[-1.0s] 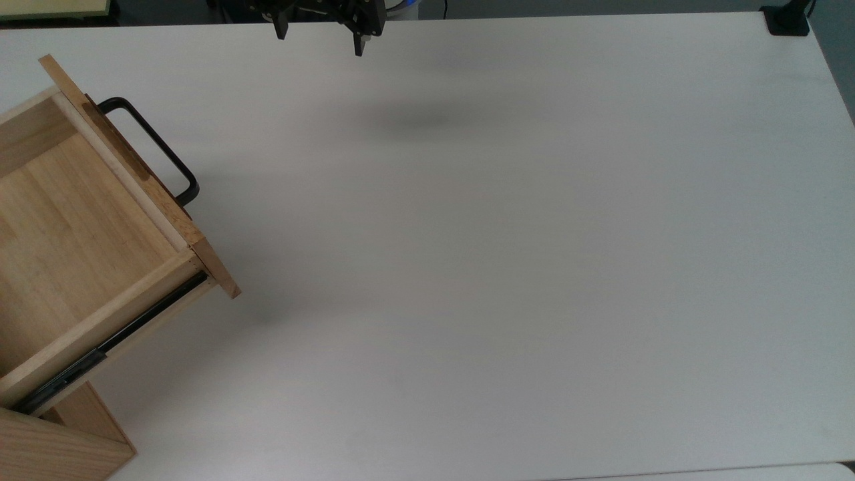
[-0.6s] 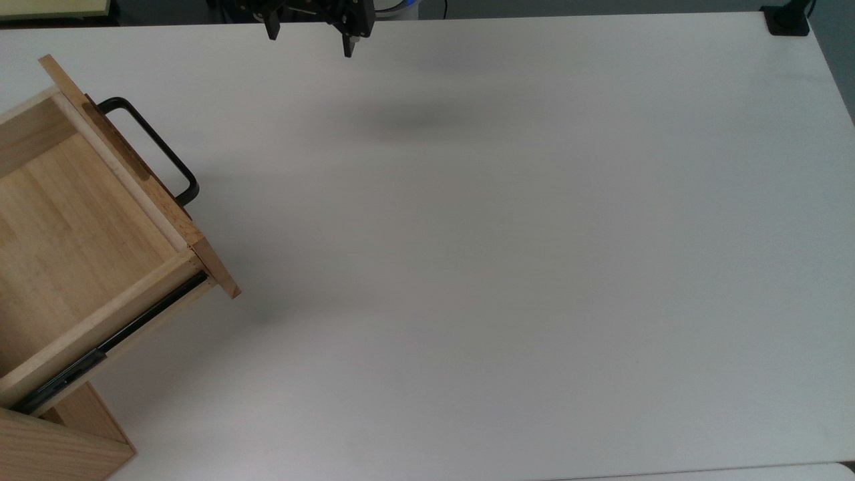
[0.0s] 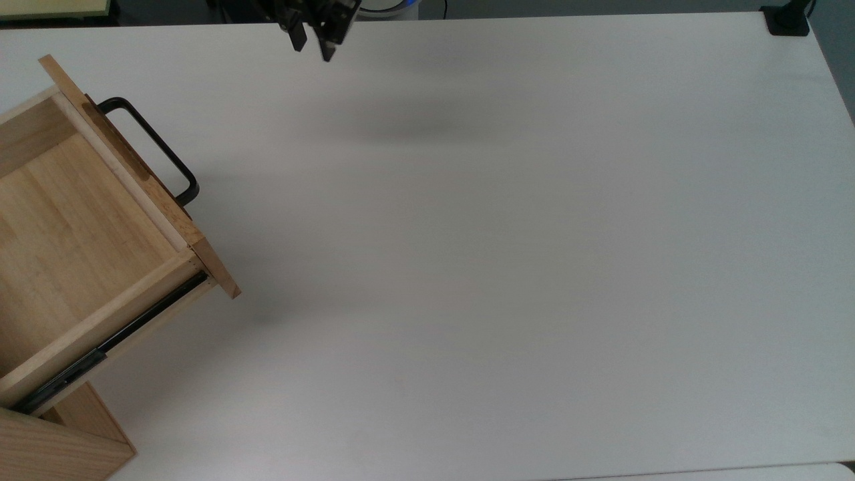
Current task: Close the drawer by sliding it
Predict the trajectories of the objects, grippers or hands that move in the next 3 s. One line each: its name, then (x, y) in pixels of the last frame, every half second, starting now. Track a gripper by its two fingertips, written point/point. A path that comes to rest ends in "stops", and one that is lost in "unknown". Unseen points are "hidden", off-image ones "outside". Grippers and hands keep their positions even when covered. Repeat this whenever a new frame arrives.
wooden drawer with black handle: (91, 230) (91, 230) (87, 232) (48, 296) (23, 355) (17, 375) (16, 377)
gripper: (304, 49)/(328, 59) (266, 100)/(266, 100) (182, 160)/(182, 160) (84, 200)/(84, 200) outside outside outside

